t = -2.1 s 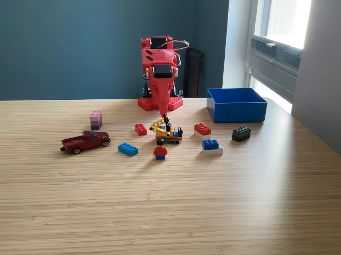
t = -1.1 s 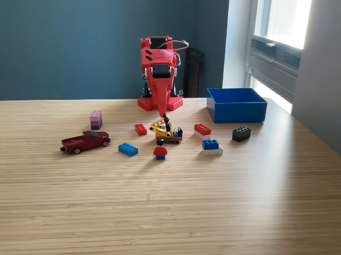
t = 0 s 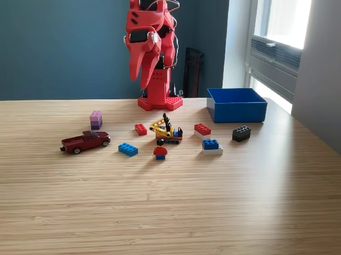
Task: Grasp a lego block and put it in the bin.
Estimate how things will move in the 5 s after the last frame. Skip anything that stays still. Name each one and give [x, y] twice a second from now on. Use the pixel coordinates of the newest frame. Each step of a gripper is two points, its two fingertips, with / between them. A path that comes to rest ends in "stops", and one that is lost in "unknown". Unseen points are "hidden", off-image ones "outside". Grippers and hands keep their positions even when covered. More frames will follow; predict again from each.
purple lego brick stack: [96, 120] [96, 120] [96, 120] [96, 120] [97, 120] [108, 119] [143, 107] [180, 94] [204, 86] hidden hidden
gripper: [142, 91]/[134, 85] [125, 96]/[107, 97] [116, 103]/[95, 106] [108, 109]/[87, 112] [108, 123]/[91, 126] [111, 123]/[106, 124] [91, 95]/[86, 96] [132, 88]/[128, 89] [224, 89]/[226, 91] [243, 81]/[247, 82] [239, 83]/[258, 88]

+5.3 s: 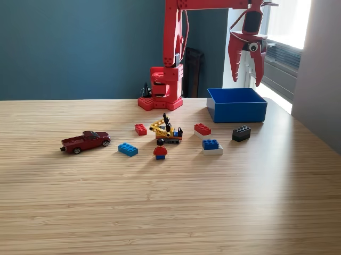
gripper: [238, 84]/[253, 88] [222, 92]/[222, 92] [175, 94]/[175, 94] [163, 97]/[163, 97] [161, 102]/[161, 102] [144, 115]/[144, 115] [108, 115]/[110, 121] [98, 115]/[104, 123] [89, 117]/[96, 124] [88, 132]/[94, 141] [89, 141]/[92, 150]

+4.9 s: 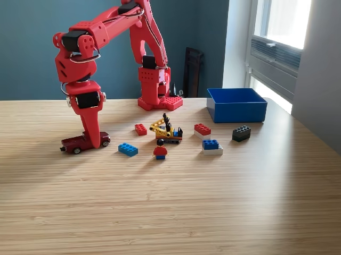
dark red toy pickup truck: [86, 142] [88, 142] [99, 135] [149, 112] [199, 89] [220, 86] [221, 95] [220, 103] stops
gripper: [89, 139]/[93, 149] [92, 143]/[93, 148] [102, 133]/[102, 139] [137, 107]/[137, 112] [210, 81]/[217, 83] [223, 82]/[232, 83] [221, 89]/[230, 92] [227, 88]/[237, 90] [206, 97]/[206, 97] [161, 105]/[161, 105] [157, 107]/[157, 107]

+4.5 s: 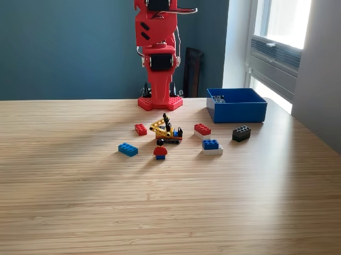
light blue lego brick: [128, 149] [128, 149] [128, 149] [128, 149] [128, 149] [128, 149] [128, 149] [128, 149] [129, 149] [131, 147] [144, 134]
gripper: [161, 105]/[161, 105] [157, 107]/[157, 107] [157, 112]/[157, 112] [139, 108]/[139, 108] [118, 105]/[109, 108] [112, 111]/[99, 111] [130, 129]/[119, 132] [128, 140]/[115, 144] [133, 147]/[123, 152] [134, 148]/[130, 150] [134, 143]/[130, 146]

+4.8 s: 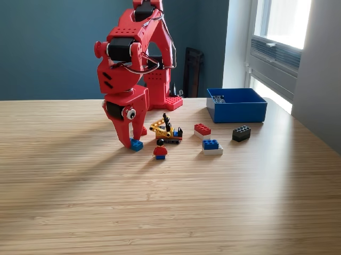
light blue lego brick: [134, 144] [158, 119] [173, 104] hidden hidden hidden hidden hidden hidden hidden hidden
gripper: [136, 145]/[132, 147] [138, 128]/[135, 131] [210, 96]/[211, 97] [235, 86]/[239, 87] [233, 88]/[249, 91] [221, 95]/[221, 95] [193, 101]/[193, 101] [175, 108]/[175, 108] [165, 112]/[165, 112] [156, 102]/[156, 103] [135, 102]/[135, 102]

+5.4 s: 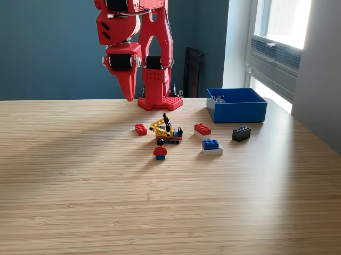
lego minifigure with red shirt: [160, 150] [160, 150] [160, 150] [160, 150] [160, 150] [160, 150] [160, 150] [160, 149] [174, 138] [199, 120] [219, 106]
gripper: [131, 102]/[131, 102] [129, 103]/[125, 107] [134, 98]/[131, 100] [146, 129]/[146, 137] [163, 142]/[168, 152] [163, 147]/[168, 157] [159, 148]/[164, 157] [159, 153]/[163, 160] [159, 151]/[160, 153] [172, 139]/[173, 142] [222, 105]/[225, 106]

